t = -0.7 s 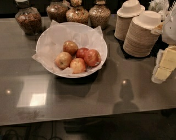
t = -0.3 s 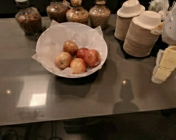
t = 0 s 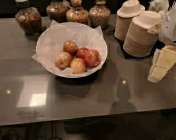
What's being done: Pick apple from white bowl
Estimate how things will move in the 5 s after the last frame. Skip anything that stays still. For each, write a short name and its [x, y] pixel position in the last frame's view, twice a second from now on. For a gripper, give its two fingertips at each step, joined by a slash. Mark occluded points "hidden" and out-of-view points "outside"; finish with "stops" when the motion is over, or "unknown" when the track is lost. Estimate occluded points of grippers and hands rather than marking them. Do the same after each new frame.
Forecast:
robot gripper: [153, 81]/[149, 31] [138, 77]/[138, 26] [129, 74]/[130, 24] [122, 70]/[124, 24] [112, 66]/[114, 25] [101, 61]/[104, 26] [94, 59]/[96, 30] [92, 61]/[95, 33] [91, 63]/[93, 37] [90, 65]/[93, 41] [90, 67]/[93, 44]

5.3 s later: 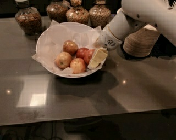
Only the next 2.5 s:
large red apple: [92, 57] [92, 57] [92, 57] [92, 56] [93, 52] [94, 48]
robot gripper: [90, 68]/[93, 45] [90, 68]/[94, 47] [90, 66]/[94, 50] [91, 66]/[94, 50] [92, 62]/[96, 46] [94, 58]/[97, 41]

